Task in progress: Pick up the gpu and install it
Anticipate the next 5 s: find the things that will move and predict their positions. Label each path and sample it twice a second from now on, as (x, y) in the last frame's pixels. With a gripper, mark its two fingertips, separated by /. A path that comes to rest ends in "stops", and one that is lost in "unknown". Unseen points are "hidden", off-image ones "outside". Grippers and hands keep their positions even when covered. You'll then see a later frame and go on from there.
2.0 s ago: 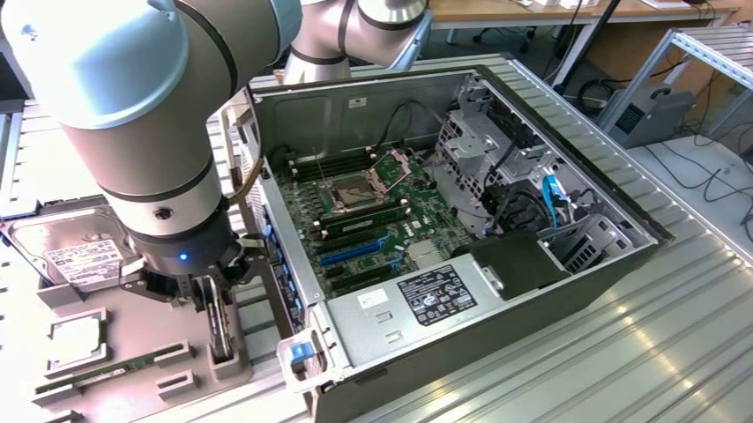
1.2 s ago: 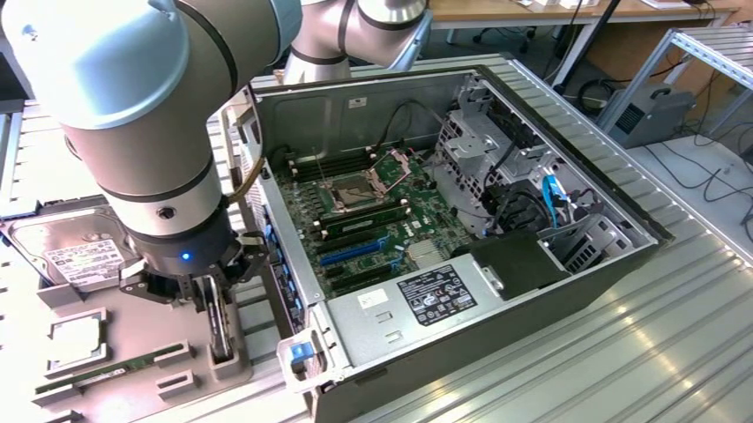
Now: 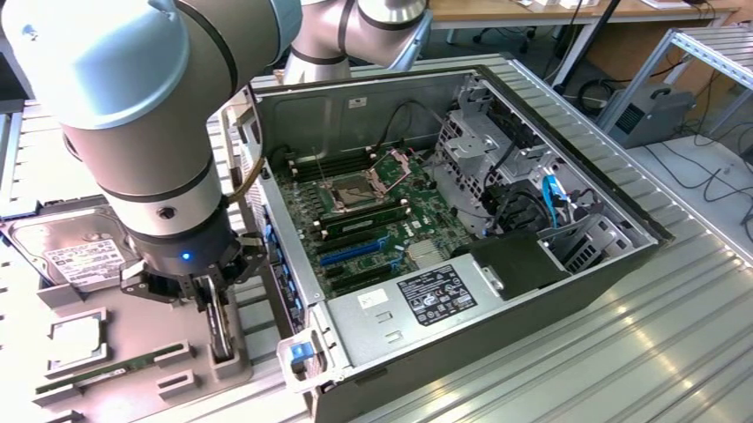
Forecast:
graphics card: (214, 305) (212, 300) (208, 289) (202, 274) (196, 261) (194, 251) (189, 238) (184, 219) (178, 202) (172, 189) (169, 178)
robot gripper: (202, 310)/(225, 304) (200, 303)/(223, 297) (194, 288)/(219, 282) (187, 271)/(214, 265) (181, 257)/(209, 251) (177, 249)/(206, 243) (172, 236)/(203, 230) (165, 219)/(198, 213) (158, 202)/(194, 196) (152, 189)/(190, 183) (147, 177)/(186, 172)

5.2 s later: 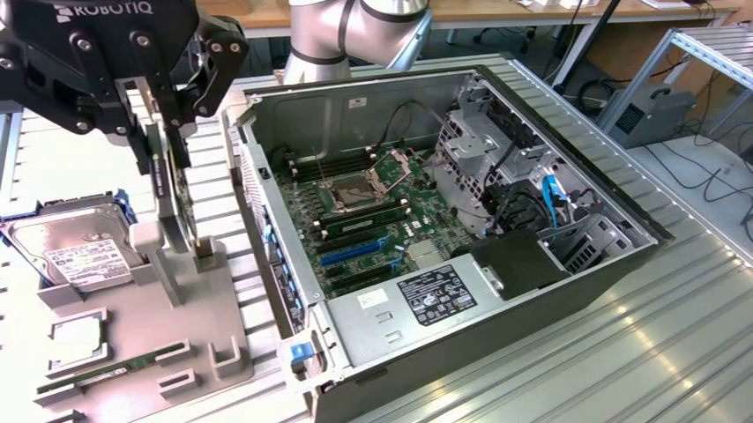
graphics card: (167, 174) (166, 171) (165, 169) (165, 166) (164, 164) (163, 161) (163, 159) (163, 159) (173, 157) (188, 154) (202, 150)
robot gripper: (145, 173)/(185, 167) (144, 170)/(184, 164) (142, 167)/(183, 161) (141, 164)/(182, 158) (140, 162)/(181, 156) (139, 158)/(180, 152) (138, 156)/(179, 150) (139, 156)/(180, 150) (149, 155)/(189, 149) (166, 152)/(205, 146) (181, 149)/(219, 143)

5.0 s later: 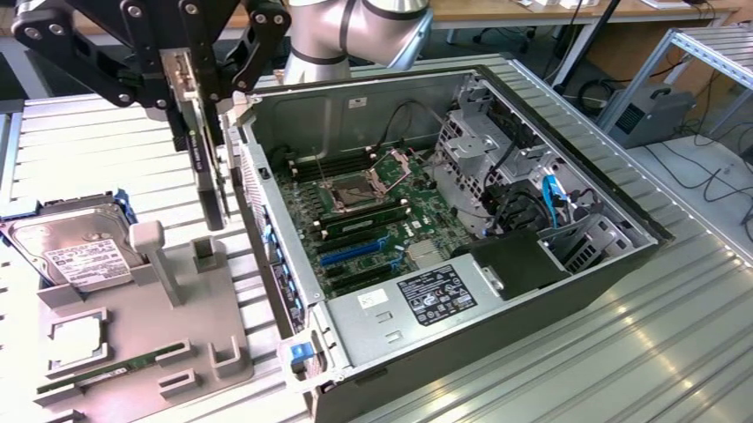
graphics card: (202, 150) (220, 147) (239, 143) (259, 139) (280, 136) (300, 132) (319, 129) (339, 126) (358, 123) (377, 120) (394, 116)
robot gripper: (181, 149)/(219, 143) (201, 146)/(236, 140) (221, 143)/(255, 137) (243, 139)/(274, 134) (264, 136)/(294, 130) (282, 133)/(312, 127) (301, 130)/(330, 124) (322, 127)/(349, 121) (344, 123)/(370, 117) (363, 120)/(388, 114) (381, 118)/(405, 112)

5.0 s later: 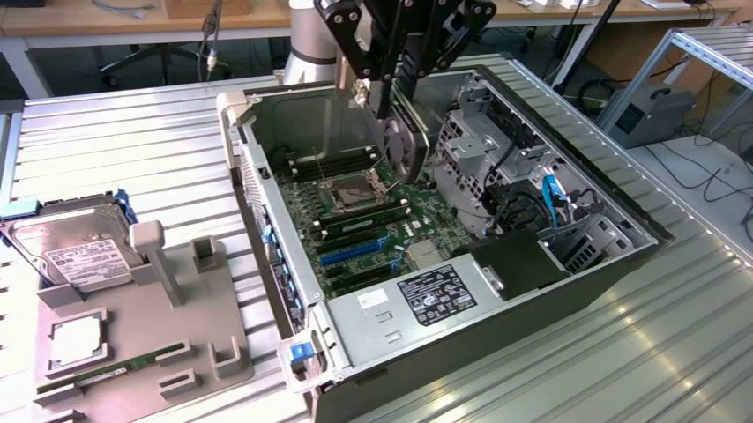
graphics card: (394, 116) (409, 115) (425, 113) (440, 111) (458, 108) (478, 104) (498, 100) (513, 99) (511, 107) (505, 115) (500, 121)
robot gripper: (381, 118)/(405, 112) (397, 115)/(420, 109) (414, 112)/(436, 106) (430, 109)/(451, 103) (449, 106)/(469, 100) (469, 103)/(488, 97) (490, 99)/(508, 93) (508, 98)/(524, 92) (507, 106)/(523, 101) (501, 115)/(516, 109) (497, 120)/(511, 114)

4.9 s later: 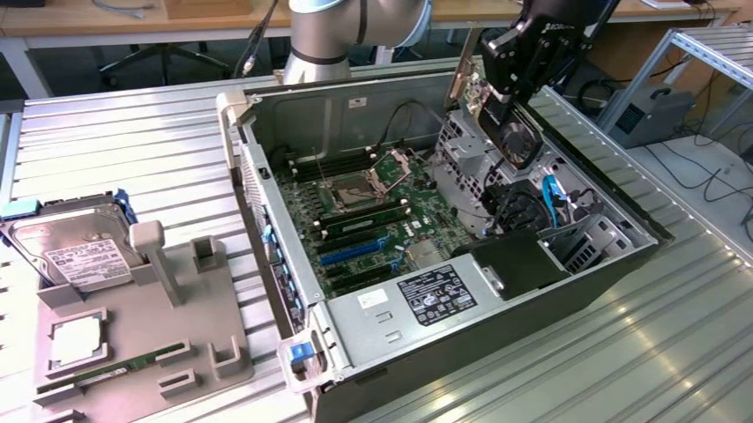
graphics card: (500, 121) (500, 121) (498, 120) (496, 119) (493, 118) (489, 116) (486, 115) stops

